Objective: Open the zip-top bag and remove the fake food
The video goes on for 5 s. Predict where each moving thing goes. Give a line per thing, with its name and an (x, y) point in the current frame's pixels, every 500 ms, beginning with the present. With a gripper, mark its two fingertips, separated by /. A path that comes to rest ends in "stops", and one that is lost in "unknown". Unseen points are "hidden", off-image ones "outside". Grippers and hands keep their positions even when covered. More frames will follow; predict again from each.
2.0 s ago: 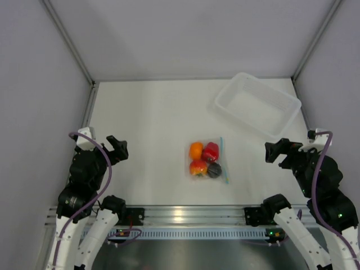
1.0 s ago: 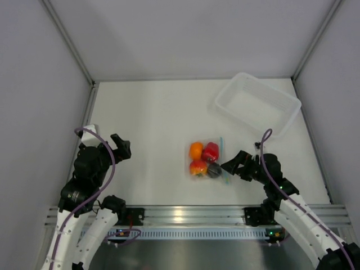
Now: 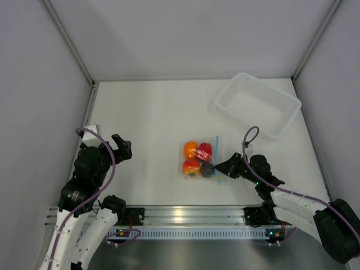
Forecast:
clear zip-top bag: (201, 159) (201, 154) (205, 158) (205, 164) (208, 166) (210, 169) (211, 171) (211, 176) (209, 182) (213, 181) (214, 183)
dark round fake fruit: (207, 169) (208, 161) (213, 168) (215, 171) (218, 172) (219, 170) (220, 169) (218, 172) (216, 178) (216, 176) (216, 179)
red fake bell pepper: (204, 152) (201, 147) (203, 153) (203, 158) (204, 162) (206, 165) (205, 168) (202, 171) (200, 176) (202, 174) (202, 178)
fake orange: (191, 150) (190, 150) (197, 160) (199, 166) (201, 171) (202, 173) (203, 174) (202, 179) (199, 186) (206, 186) (209, 190)
red-orange fake tomato: (191, 168) (195, 167) (211, 174) (213, 177) (216, 180) (220, 179) (223, 179) (222, 184) (220, 191) (224, 189) (227, 190)
robot's left gripper: (109, 147)/(129, 142) (114, 147)/(134, 142) (159, 135)/(173, 137) (192, 148)/(202, 166) (204, 148)/(209, 169) (214, 162)/(215, 163) (211, 164)/(211, 164) (207, 166)/(207, 166) (206, 170)/(206, 170) (207, 160)/(207, 176) (212, 161)/(212, 172)
robot's right gripper: (215, 166)/(215, 166) (214, 157)/(214, 157) (213, 158)/(213, 158) (212, 164)/(212, 164) (215, 162)/(215, 162) (216, 163)/(216, 163) (218, 164)/(224, 158) (218, 174)/(222, 165) (217, 173)/(218, 170) (216, 168)/(216, 168) (214, 172)/(214, 171)

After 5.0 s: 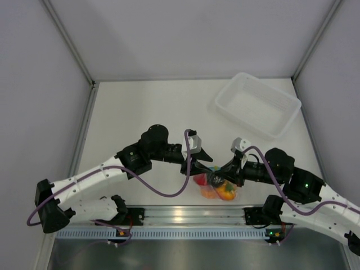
clear zip-top bag: (214, 183) (213, 186) (214, 185) (223, 185) (232, 188) (230, 190) (228, 193) (226, 194) (226, 193) (227, 192) (226, 188)
dark round fake fruit: (215, 179) (215, 182) (215, 181) (225, 180) (236, 180) (235, 184) (233, 188) (232, 190) (231, 189) (232, 187) (230, 183)
red fake bell pepper: (201, 178) (200, 181) (201, 181) (210, 181) (220, 185) (218, 187) (216, 190) (215, 192) (214, 192) (215, 190) (213, 185)
fake orange: (209, 191) (208, 193) (209, 192) (218, 193) (228, 198) (227, 199) (226, 200) (226, 201) (225, 201) (227, 200) (225, 196)
red-orange fake tomato: (227, 191) (226, 193) (226, 192) (237, 192) (248, 194) (247, 196) (247, 197) (246, 198) (246, 197) (247, 195) (245, 192)
robot's left gripper: (213, 161)/(212, 171) (215, 166)/(215, 172) (216, 170)/(216, 171) (211, 171)/(211, 173) (201, 177)/(201, 179) (195, 182)/(195, 183) (194, 176)/(194, 188) (207, 162)/(208, 174) (210, 171)/(209, 183) (210, 172)/(208, 184) (213, 177)/(212, 188)
robot's right gripper: (214, 172)/(214, 172) (213, 174)/(213, 174) (214, 174)/(214, 174) (221, 172)/(222, 171) (242, 168)/(242, 168) (243, 172)/(243, 172) (241, 179)/(241, 179) (231, 182)/(231, 182) (232, 180)/(232, 180) (232, 178)/(232, 178) (231, 177)/(231, 177)

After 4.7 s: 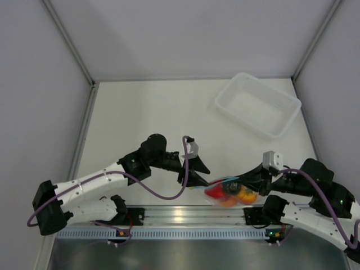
clear zip-top bag: (227, 192) (225, 185) (209, 165) (187, 148) (179, 146) (180, 148) (184, 149) (188, 151) (188, 152) (187, 154) (183, 157)
dark round fake fruit: (232, 187) (229, 181) (214, 164) (196, 144) (189, 138) (186, 138) (188, 140) (193, 143) (193, 144) (192, 144) (187, 146)
red fake bell pepper: (215, 190) (212, 182) (200, 165) (185, 152) (181, 151) (181, 152) (184, 155) (188, 155) (188, 154) (187, 156) (185, 162)
fake orange: (227, 199) (223, 193) (204, 167) (181, 153) (176, 158) (176, 159) (178, 160) (183, 162) hidden hidden hidden
red-orange fake tomato: (247, 195) (243, 191) (220, 163) (192, 140) (182, 139) (179, 142) (179, 144) (182, 146) (182, 146) (180, 147) hidden
robot's left gripper: (210, 173)/(209, 184) (213, 179)/(213, 180) (202, 151)/(202, 151) (177, 137)/(177, 137) (173, 141)/(173, 141) (174, 142)/(174, 142) (171, 144)/(171, 144) (179, 144)/(179, 144) (182, 145)/(182, 145) (182, 145)/(182, 145) (183, 148)/(183, 148)
robot's right gripper: (232, 178)/(232, 178) (231, 176)/(231, 176) (225, 163)/(231, 155) (211, 158)/(220, 156) (193, 154)/(201, 154) (189, 147)/(189, 147) (206, 148)/(206, 148) (204, 149)/(208, 148) (192, 147)/(199, 147) (190, 144)/(199, 148) (189, 144)/(198, 149)

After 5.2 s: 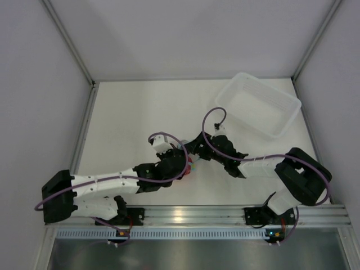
clear zip-top bag: (182, 159) (172, 165) (179, 164) (200, 158) (201, 163) (199, 162) (198, 160) (204, 157) (204, 156) (206, 161) (205, 161)
dark round fake fruit: (184, 147) (180, 152) (185, 153) (204, 147) (207, 153) (204, 152) (205, 150) (212, 147) (214, 148) (212, 147) (210, 148)
red fake bell pepper: (184, 165) (179, 174) (185, 172) (205, 165) (204, 170) (201, 170) (203, 167) (209, 164) (209, 163) (213, 166) (212, 165)
fake orange: hidden (169, 180) (174, 178) (193, 170) (190, 176) (188, 173) (190, 170) (197, 167) (195, 165) (200, 172) (199, 172)
red-orange fake tomato: hidden (157, 163) (167, 160) (194, 148) (191, 153) (190, 151) (191, 148) (198, 147) (199, 146) (201, 150) (198, 152)
robot's left gripper: (183, 150)/(183, 150) (179, 159)/(179, 159) (185, 153)/(185, 153) (205, 150)/(205, 150) (204, 156)/(204, 156) (204, 155)/(204, 155) (206, 153)/(206, 153) (215, 148)/(215, 148) (212, 150)/(212, 150) (217, 156)/(217, 156) (211, 159)/(211, 159)
robot's right gripper: (185, 146)/(194, 150) (175, 149)/(184, 152) (178, 154)/(186, 155) (206, 146)/(222, 146) (211, 151)/(223, 151) (205, 158)/(215, 157) (205, 153)/(215, 154) (211, 145)/(223, 147) (211, 147)/(225, 149) (207, 145)/(220, 147) (205, 147)/(217, 148)

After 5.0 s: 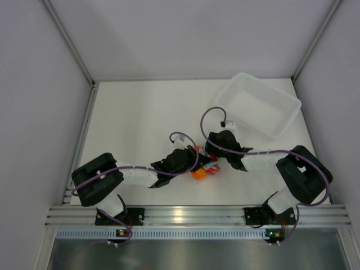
clear zip-top bag: (205, 161) (201, 157) (197, 157) (199, 158) (204, 160) (209, 158) (205, 160) (206, 159) (205, 160) (204, 159) (202, 154)
dark round fake fruit: (210, 148) (214, 148) (234, 128) (255, 111) (258, 121) (268, 126) stops
red fake bell pepper: (211, 165) (206, 162) (200, 162) (200, 165) (205, 166) (210, 163) (206, 164) (208, 162) (207, 164) (206, 163) (205, 160)
fake orange: (199, 172) (193, 170) (187, 170) (186, 170) (190, 172) (196, 170) (191, 167) (194, 166) (194, 167) (197, 167) (194, 160)
red-orange fake tomato: (197, 152) (192, 150) (188, 150) (191, 151) (198, 151) (207, 151) (206, 151) (206, 148) (205, 149) (203, 148) (203, 142)
robot's left gripper: (211, 159)/(211, 159) (206, 157)/(206, 157) (198, 154)/(198, 154) (203, 156)/(203, 156) (206, 158)/(206, 158) (206, 154)/(206, 154) stops
robot's right gripper: (205, 147)/(217, 148) (208, 143)/(220, 143) (222, 131)/(234, 132) (250, 107)/(262, 112) (248, 105)/(264, 110) (219, 133)/(225, 133) (208, 154)/(215, 153) (215, 155)/(221, 155) (206, 162)/(216, 163) (202, 162)/(212, 166) (198, 161)/(210, 167)

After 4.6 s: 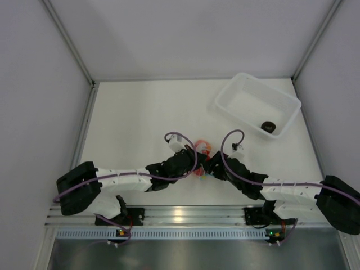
clear zip-top bag: (204, 159) (201, 153) (198, 146) (194, 141) (195, 142) (203, 147) (210, 150) (210, 150) (192, 151) (184, 151) (182, 151)
red fake bell pepper: (206, 163) (205, 158) (204, 153) (201, 148) (201, 150) (206, 154) (210, 152) (209, 149) (209, 152) (219, 139) (239, 117)
fake orange: (197, 168) (193, 157) (189, 145) (185, 141) (186, 143) (194, 149) (208, 161) (206, 159) (200, 158) (190, 157) (180, 157)
red-orange fake tomato: (202, 147) (203, 140) (203, 133) (197, 127) (197, 129) (207, 136) (216, 140) (214, 137) (196, 141) (185, 143) (183, 143)
robot's left gripper: (206, 155)/(206, 155) (204, 153)/(204, 153) (200, 155)/(200, 155) (195, 153)/(195, 153) (196, 156)/(196, 156) (195, 147)/(195, 147) (197, 150)/(197, 150) (200, 156)/(200, 156) (186, 155)/(186, 155) (174, 153)/(174, 153) (169, 143)/(169, 143)
robot's right gripper: (202, 163)/(212, 167) (196, 157)/(209, 164) (200, 149)/(210, 154) (192, 144)/(204, 145) (198, 147)/(210, 148) (197, 159)/(210, 156) (204, 157)/(217, 153) (201, 151)/(214, 147) (202, 156)/(212, 152) (215, 138)/(228, 136) (255, 111)/(268, 117)

